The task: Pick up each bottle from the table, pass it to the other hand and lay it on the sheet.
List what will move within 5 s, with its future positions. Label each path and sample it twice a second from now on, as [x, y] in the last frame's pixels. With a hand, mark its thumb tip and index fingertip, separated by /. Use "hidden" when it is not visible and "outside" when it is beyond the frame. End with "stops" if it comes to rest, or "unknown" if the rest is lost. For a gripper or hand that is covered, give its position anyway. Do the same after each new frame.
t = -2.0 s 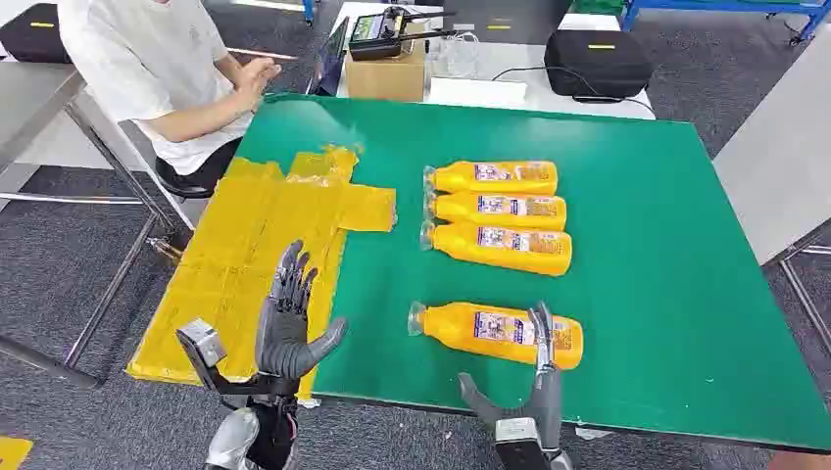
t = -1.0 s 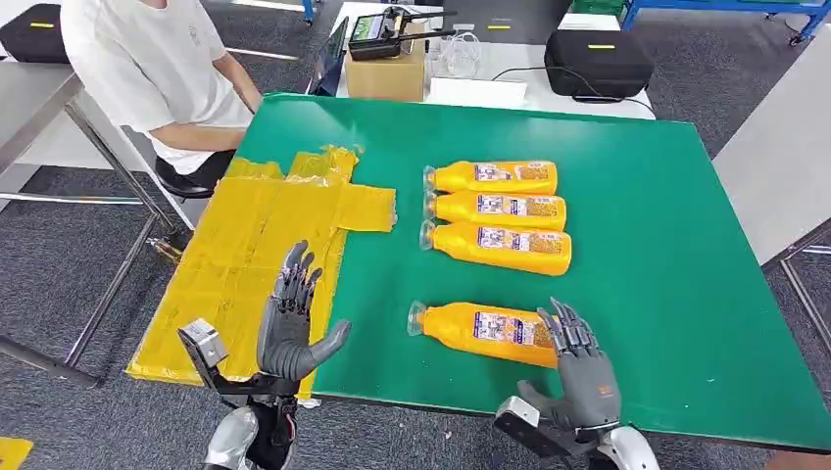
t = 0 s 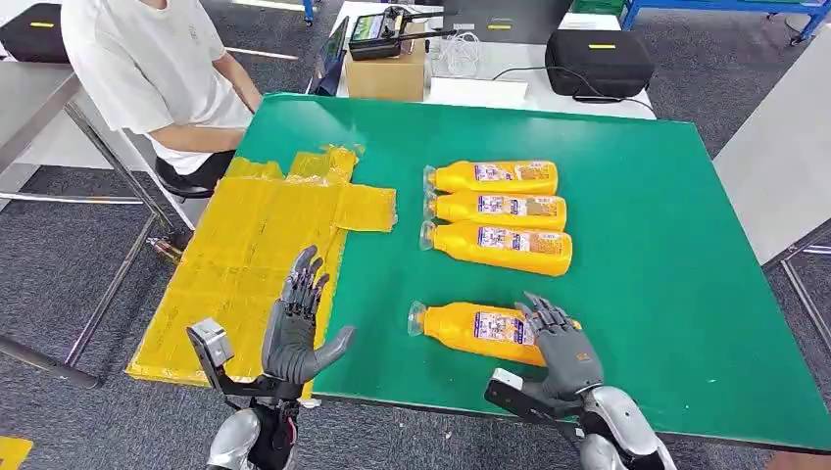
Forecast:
orange detergent bottle: [500, 332] [499, 330] [495, 326] [465, 315] [436, 304] [406, 293] [384, 300] [361, 307] [342, 312] [340, 305] [349, 300]
orange detergent bottle: [500, 245] [500, 245] [500, 245] [500, 245] [500, 245] [500, 245] [500, 255] [500, 264] [501, 281] [506, 330] [506, 331]
left robot hand: [351, 330]/[326, 275] [352, 334]/[326, 280] [349, 334]/[323, 282] [374, 351]/[341, 292] [398, 368]/[358, 302] [422, 386]/[375, 313] [414, 376]/[377, 296] [405, 367]/[379, 279] [396, 357]/[378, 267] [383, 345]/[369, 278] [385, 338]/[365, 272]
right robot hand: [509, 373]/[518, 305] [506, 362]/[519, 295] [509, 360]/[512, 293] [478, 354]/[486, 286] [448, 349]/[460, 279] [417, 344]/[435, 271] [403, 356]/[415, 277] [390, 367]/[394, 283] [376, 380]/[376, 287] [358, 396]/[367, 282] [382, 403]/[379, 282]
human hand on the left: [247, 130]/[256, 138] [247, 131]/[256, 139] [247, 131]/[256, 139] [247, 129]/[256, 136] [248, 126]/[256, 134] [248, 123]/[256, 131] [329, 161]/[345, 174] [410, 198]/[435, 216] [477, 236]/[508, 258] [484, 274]/[517, 296] [262, 100]/[277, 110]

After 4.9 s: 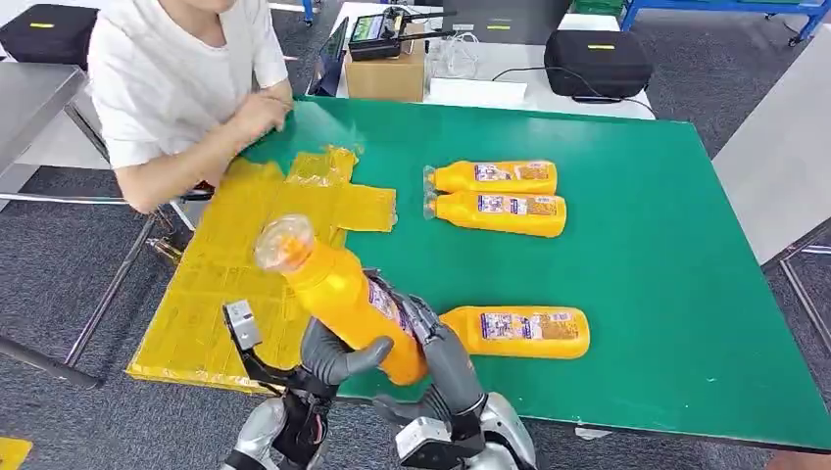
orange detergent bottle: [347, 302] [356, 288] [328, 281] [300, 274] [283, 271] [284, 273] [269, 218] [265, 189] stops
orange detergent bottle: [506, 331] [506, 332] [506, 332] [506, 332] [506, 332] [506, 332] [506, 332] [506, 332] [506, 332] [503, 322] [497, 306]
left robot hand: [388, 341]/[371, 274] [373, 323]/[339, 266] [343, 312]/[321, 257] [314, 300]/[303, 248] [303, 302]/[298, 243] [321, 322]/[314, 245] [282, 302]/[267, 238] [249, 297]/[226, 233] [247, 301]/[218, 231] [274, 295]/[249, 223] [278, 297]/[253, 226]
right robot hand: [378, 401]/[377, 278] [399, 412]/[391, 297] [399, 413]/[390, 301] [399, 414]/[389, 304] [400, 411]/[388, 304] [402, 402]/[386, 297] [436, 390]/[456, 299] [492, 390]/[521, 311] [521, 393]/[539, 317] [506, 351]/[513, 279] [500, 331]/[504, 266]
human hand on the left: [274, 96]/[291, 106] [212, 118]/[221, 125] [203, 131]/[212, 139] [195, 143]/[203, 154] [201, 173]/[206, 189] [230, 230]/[229, 257] [222, 192]/[219, 213] [205, 154]/[212, 173] [210, 164]/[216, 175] [212, 173]/[217, 186] [213, 175]/[218, 188]

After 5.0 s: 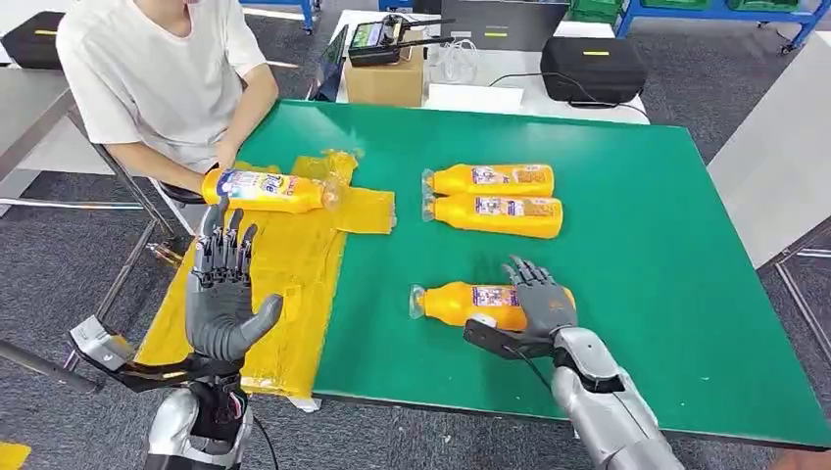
orange detergent bottle: [497, 306] [499, 300] [490, 298] [457, 292] [411, 269] [343, 271] [322, 265] [310, 257] [312, 255] [312, 263] [310, 268]
orange detergent bottle: [496, 216] [496, 216] [496, 216] [497, 215] [498, 214] [493, 244] [480, 302] [473, 338] stops
left robot hand: [278, 297]/[253, 226] [282, 302]/[252, 231] [289, 304]/[255, 236] [318, 309]/[282, 246] [374, 328]/[334, 262] [401, 322]/[367, 234] [374, 301]/[347, 235] [359, 284]/[336, 232] [352, 277]/[329, 230] [329, 279]/[312, 239] [320, 289]/[311, 235]
right robot hand: [500, 331]/[504, 266] [500, 325]/[502, 272] [494, 327]/[495, 278] [467, 328]/[470, 272] [419, 312]/[431, 249] [365, 317]/[370, 247] [346, 336]/[348, 242] [334, 353]/[345, 242] [367, 357]/[403, 236] [451, 347]/[511, 210] [468, 339]/[519, 202]
human hand on the left: [213, 175]/[218, 188] [214, 178]/[219, 190] [214, 178]/[219, 190] [271, 175]/[279, 187] [416, 173]/[430, 184] [466, 212]/[488, 230] [454, 260]/[477, 281] [452, 237]/[475, 255] [398, 143]/[416, 153] [243, 99]/[250, 110] [206, 106]/[212, 116]

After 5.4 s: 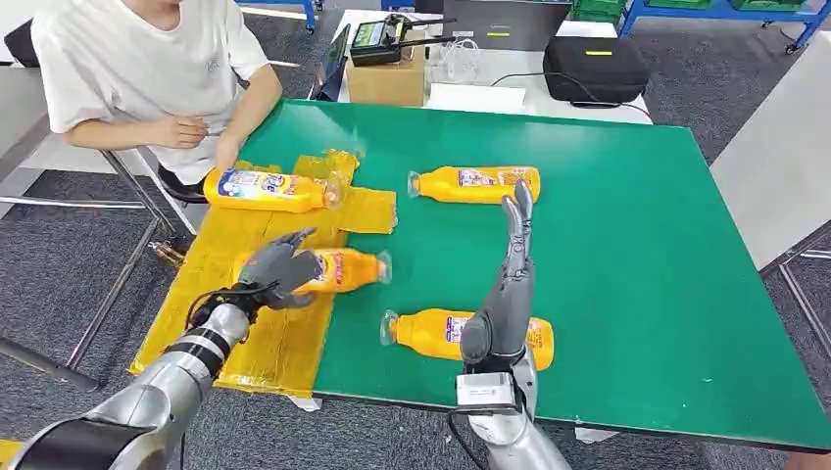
orange detergent bottle: [309, 271] [313, 271] [284, 253] [260, 234] [252, 222] stops
orange detergent bottle: [473, 338] [473, 338] [473, 338] [473, 338] [473, 338] [473, 338] [465, 329] [451, 307] [454, 290] [457, 273] [439, 264]
left robot hand: [316, 297]/[313, 230] [330, 309]/[328, 238] [260, 288]/[250, 232] [208, 276]/[187, 224] [205, 285]/[181, 222] [217, 290]/[199, 229] [237, 286]/[219, 222] [257, 284]/[237, 219] [283, 294]/[259, 230] [310, 304]/[281, 241] [342, 324]/[311, 257]
right robot hand: [469, 334]/[506, 199] [464, 331]/[487, 197] [432, 355]/[457, 246] [429, 377]/[449, 291] [480, 389]/[487, 314] [502, 384]/[506, 310] [494, 360]/[500, 293] [481, 337]/[487, 279] [475, 333]/[491, 273] [469, 328]/[496, 267] [450, 327]/[483, 264]
human hand on the left: [201, 119]/[208, 130] [206, 200]/[195, 232] [212, 209]/[196, 236] [213, 204]/[197, 225] [208, 175]/[203, 192] [213, 138]/[218, 150] [222, 138]/[230, 148] [243, 140]/[254, 151] [311, 139]/[328, 149] [378, 138]/[403, 147] [434, 158]/[464, 166]

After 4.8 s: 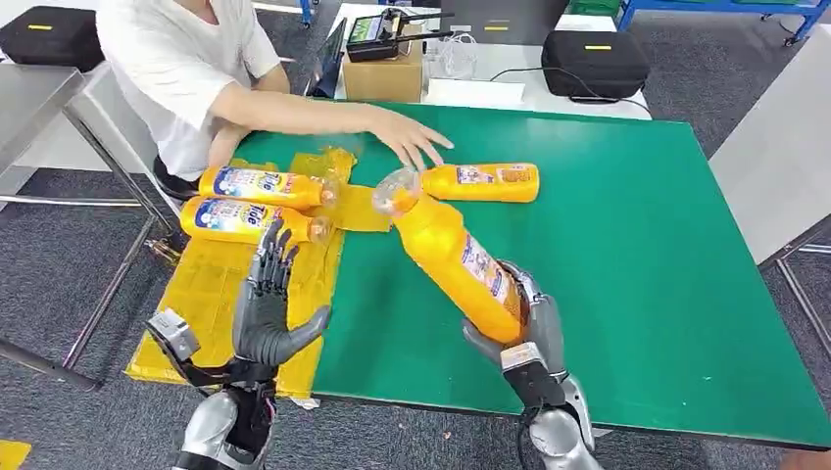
orange detergent bottle: [458, 262] [401, 268] [326, 291] [304, 247] [267, 220] [274, 248] [274, 266] [267, 276] [271, 294] [271, 297] [266, 290]
orange detergent bottle: [475, 182] [473, 226] [476, 309] [476, 327] stops
left robot hand: [327, 310]/[296, 248] [370, 351]/[342, 274] [378, 350]/[367, 260] [349, 307]/[319, 250] [311, 274]/[274, 234] [299, 296]/[265, 245] [279, 304]/[249, 254] [267, 311]/[246, 259] [268, 335]/[263, 269] [272, 344]/[264, 271] [257, 312]/[221, 255]
right robot hand: [465, 325]/[499, 264] [422, 331]/[451, 264] [377, 361]/[385, 274] [348, 370]/[362, 272] [355, 390]/[376, 293] [440, 394]/[457, 304] [487, 391]/[498, 306] [492, 386]/[499, 302] [493, 377]/[498, 295] [492, 371]/[495, 288] [480, 377]/[487, 294]
human hand on the left: [423, 138]/[453, 145] [455, 198]/[485, 207] [466, 277]/[495, 296] [260, 142]/[271, 164] [198, 123]/[208, 139] [205, 140]/[207, 162] [210, 147]/[208, 173] [211, 147]/[208, 174] [213, 148]/[209, 175] [201, 182]/[197, 211] [210, 251]/[195, 293]
human hand on the right: [210, 153]/[212, 173] [210, 154]/[212, 172] [208, 152]/[212, 169] [210, 148]/[211, 167] [210, 145]/[205, 164] [205, 154]/[204, 172] [203, 158]/[204, 176] [204, 159]/[205, 177] [206, 161]/[206, 179] [198, 161]/[199, 179] [197, 163]/[198, 180]

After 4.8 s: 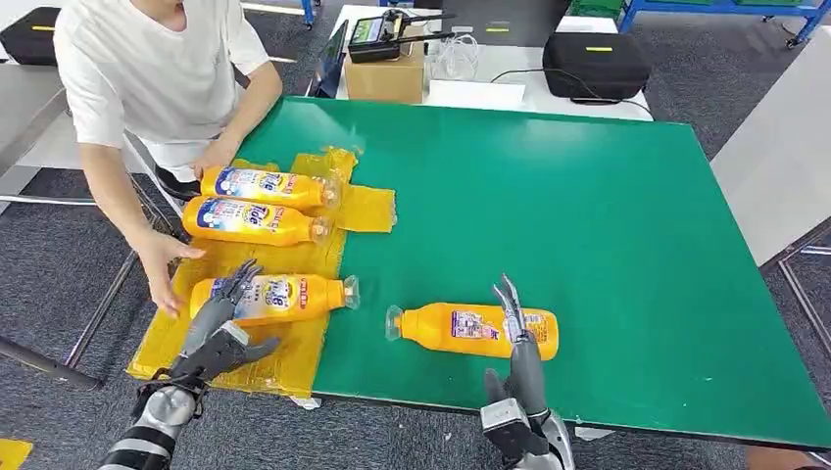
orange detergent bottle: [271, 297] [258, 278] [249, 267] [239, 255] [237, 254] [237, 257] [239, 253] [240, 248] stops
orange detergent bottle: [475, 330] [475, 330] [475, 327] [475, 325] [460, 317] [446, 303] [450, 285] [458, 267] [459, 273] [446, 265] [426, 247]
left robot hand: [277, 343]/[258, 266] [229, 266]/[166, 239] [248, 268]/[190, 227] [268, 270]/[215, 214] [287, 271]/[237, 210] [300, 273]/[249, 211] [320, 287]/[270, 237] [341, 304]/[293, 269] [354, 322]/[319, 273] [361, 327]/[339, 272] [361, 318]/[345, 267]
right robot hand: [490, 371]/[493, 287] [465, 384]/[478, 305] [481, 371]/[493, 294] [498, 358]/[508, 284] [490, 351]/[490, 279] [475, 325]/[474, 276] [471, 320]/[483, 271] [470, 321]/[497, 265] [462, 326]/[496, 272] [440, 318]/[484, 267] [415, 301]/[465, 253]
human hand on the left: [204, 253]/[182, 306] [218, 248]/[214, 274] [212, 211]/[213, 232] [205, 174]/[212, 190] [207, 173]/[214, 187] [204, 175]/[207, 192] [203, 198]/[208, 222] [203, 227]/[212, 258] [200, 177]/[209, 197] [202, 149]/[211, 164] [208, 153]/[217, 168]
human hand on the right: [196, 164]/[199, 180] [197, 161]/[197, 179] [197, 157]/[198, 175] [196, 154]/[199, 171] [210, 156]/[209, 173] [198, 162]/[202, 178] [207, 156]/[210, 172] [223, 145]/[222, 162] [197, 153]/[200, 171] [190, 155]/[194, 176] [203, 152]/[205, 174]

